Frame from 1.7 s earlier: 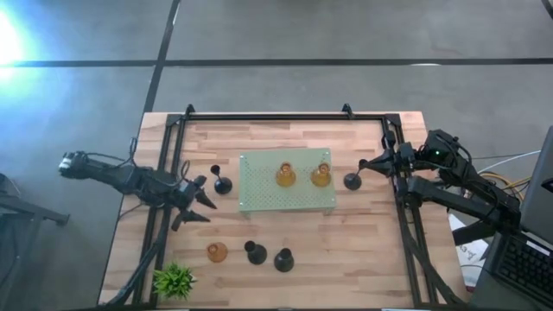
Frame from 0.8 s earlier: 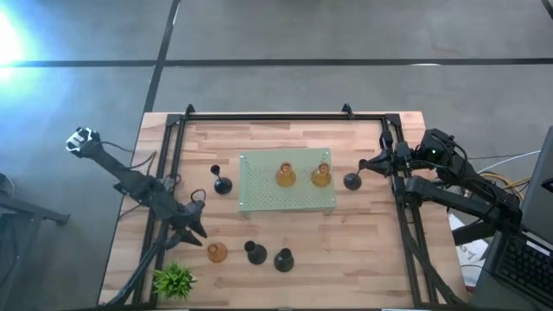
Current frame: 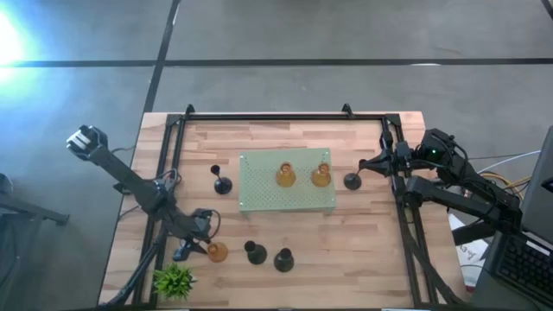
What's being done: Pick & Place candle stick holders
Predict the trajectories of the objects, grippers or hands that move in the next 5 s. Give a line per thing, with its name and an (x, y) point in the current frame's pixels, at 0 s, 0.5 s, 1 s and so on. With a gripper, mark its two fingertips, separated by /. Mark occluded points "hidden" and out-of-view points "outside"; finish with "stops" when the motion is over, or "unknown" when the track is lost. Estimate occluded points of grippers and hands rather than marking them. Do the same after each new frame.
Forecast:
amber glass candle holder: (217, 252) (225, 255) (228, 256) (227, 256) (226, 257) (221, 258) (225, 231) (237, 191) (248, 172) (253, 173) (252, 174)
robot's left gripper: (213, 247)/(209, 255) (223, 251)/(218, 260) (228, 248)/(221, 263) (234, 254)/(226, 269) (235, 257)/(228, 268) (231, 257)/(227, 265) (230, 221)/(228, 230) (239, 177)/(241, 185) (249, 160)/(252, 167) (256, 161)/(259, 168) (255, 162)/(258, 169)

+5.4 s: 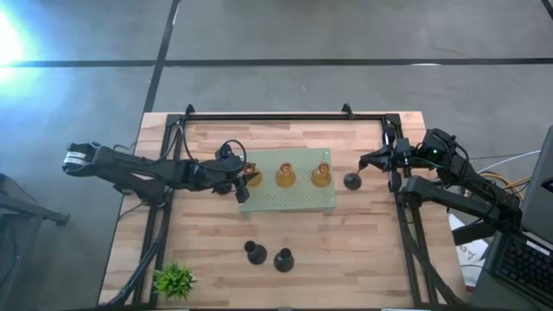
robot's left gripper: (255, 163)/(258, 170) (254, 161)/(259, 172) (253, 158)/(259, 171) (242, 147)/(247, 163) (213, 150)/(219, 162) (207, 162)/(212, 170) (209, 182)/(212, 193) (225, 216)/(224, 230) (243, 236)/(240, 250) (252, 243)/(248, 257) (257, 244)/(253, 258)

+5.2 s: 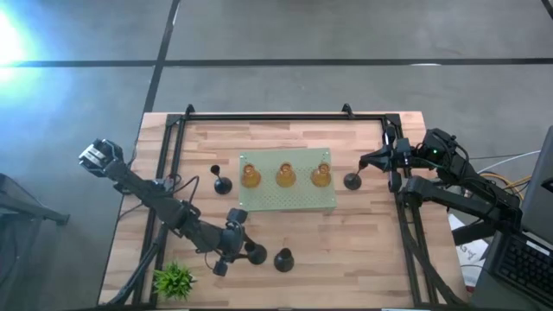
tall black candlestick holder: (255, 252) (255, 248) (253, 195) (251, 142) (266, 121) (269, 126) (264, 142) (263, 146) stops
robot's left gripper: (257, 246)/(254, 256) (256, 248)/(255, 249) (224, 226)/(224, 227) (228, 128)/(228, 129) (254, 98)/(254, 99) (264, 112)/(264, 113) (257, 129)/(257, 130) (261, 131)/(261, 131) stops

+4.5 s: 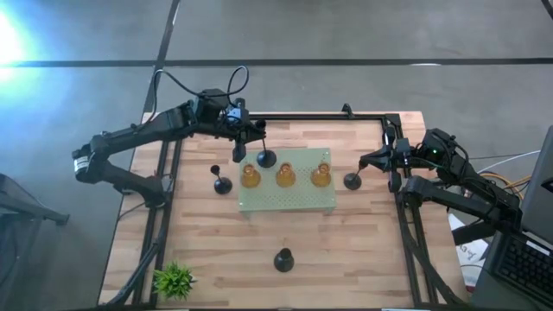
robot's left gripper: (261, 130)/(261, 133) (261, 127)/(261, 134) (253, 124)/(254, 135) (222, 134)/(223, 144) (215, 159)/(214, 169) (204, 159)/(203, 168) stops
robot's right gripper: (360, 158)/(360, 158) (360, 158)/(360, 158) (360, 158)/(360, 158) (360, 158)/(360, 158) (360, 158)/(360, 158) (362, 156)/(362, 156) (348, 185)/(348, 185) (327, 228)/(327, 228) (318, 243)/(318, 243) (300, 252)/(300, 249) (288, 260)/(286, 249)

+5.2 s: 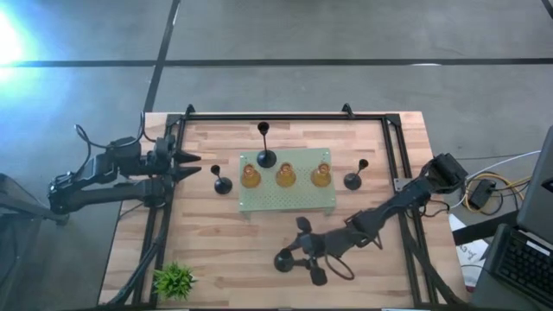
tall black candlestick holder: (284, 260) (299, 236) (314, 211) (314, 181) (310, 150) (306, 133) (304, 138) (303, 143) stops
robot's right gripper: (284, 264)/(282, 253) (285, 254)/(285, 254) (320, 214)/(320, 214) (326, 155)/(326, 154) (317, 123)/(317, 123) (306, 120)/(306, 119) (303, 127)/(303, 127) (303, 131)/(303, 131) stops

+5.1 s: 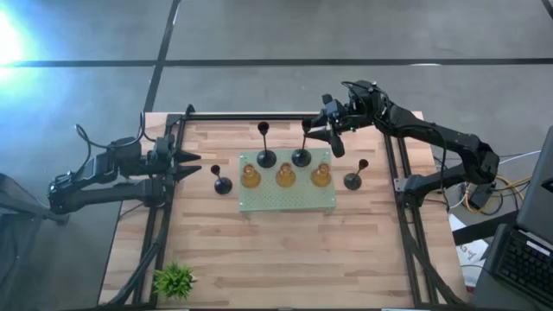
robot's right gripper: (304, 135)/(303, 128) (309, 136)/(308, 126) (348, 136)/(349, 128) (366, 171)/(367, 167) (370, 182)/(371, 179) (360, 178)/(363, 177) (360, 172)/(362, 171) (369, 137)/(370, 136) (340, 142)/(340, 141) (348, 142)/(348, 142) (349, 141)/(349, 141)

